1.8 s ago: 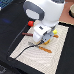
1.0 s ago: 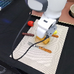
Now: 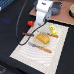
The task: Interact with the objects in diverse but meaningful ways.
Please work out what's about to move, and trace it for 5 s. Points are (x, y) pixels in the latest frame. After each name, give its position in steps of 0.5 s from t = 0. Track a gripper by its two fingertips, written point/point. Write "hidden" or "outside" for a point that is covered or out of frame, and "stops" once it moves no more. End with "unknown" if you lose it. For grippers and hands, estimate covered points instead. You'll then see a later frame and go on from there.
gripper: (40, 22)/(42, 16) (37, 19)/(39, 12) (35, 17)/(36, 11) (32, 19)/(33, 13) (29, 21)/(31, 15) (30, 22)/(31, 16) (30, 24)/(32, 18) (29, 26)/(31, 20) (28, 27)/(30, 22) (28, 26)/(30, 22) (28, 25)/(30, 22)

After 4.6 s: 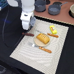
red toy tomato: hidden hidden (32, 33) (32, 37) (32, 45) (31, 51) (31, 55) (32, 55) stops
gripper: (29, 26)/(30, 22) (28, 26)/(30, 22) (29, 31)/(32, 27) (30, 39)/(33, 34) (29, 46)/(33, 41) (28, 53)/(32, 48) (28, 57)/(33, 51) (27, 57)/(35, 48) (26, 49)/(35, 39) (28, 39)/(35, 30) (30, 31)/(34, 23)

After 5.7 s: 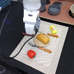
brown toy sausage: (28, 34) (28, 34) (28, 34) (28, 34) (28, 35) (28, 37) (31, 28) (35, 18) (42, 18) stops
gripper: (31, 31)/(32, 23) (29, 33)/(30, 25) (27, 33)/(28, 26) (24, 36)/(26, 28) (24, 36)/(24, 33) (24, 36)/(24, 34) (27, 26)/(27, 25) (33, 17)/(33, 16) (39, 18)/(39, 17) (40, 18)/(40, 16) (39, 18)/(39, 17)

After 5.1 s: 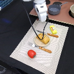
brown toy sausage: (42, 18) (41, 22) (41, 25) (41, 25) (41, 25) (41, 26) (41, 26) (41, 26) hidden hidden hidden
gripper: (39, 18)/(39, 17) (38, 22)/(38, 21) (38, 24)/(37, 22) (39, 25)/(37, 19) (41, 17)/(38, 11) (44, 14)/(42, 8) (43, 17)/(45, 10) (42, 23)/(46, 16) (40, 30)/(45, 23) (38, 34)/(43, 27) (38, 37)/(44, 30)

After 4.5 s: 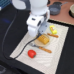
golden toy bread loaf: (43, 39) (43, 39) (43, 39) (43, 39) (43, 37) (42, 32) (40, 24) (36, 23) (30, 28) (27, 31) (30, 30)
gripper: (38, 34)/(43, 27) (38, 37)/(44, 30) (40, 40)/(47, 33) (41, 40)/(46, 37) (41, 39)/(46, 36) (42, 30)/(48, 27) (39, 22)/(44, 19) (33, 23)/(38, 20) (27, 29)/(32, 25) (24, 33)/(28, 30) (28, 32)/(32, 28)

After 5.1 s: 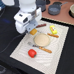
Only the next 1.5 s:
golden toy bread loaf: (31, 30) (30, 30) (28, 33) (27, 35)
gripper: (29, 31)/(33, 27) (28, 32)/(33, 28) (26, 34)/(31, 31) (25, 36)/(29, 33)

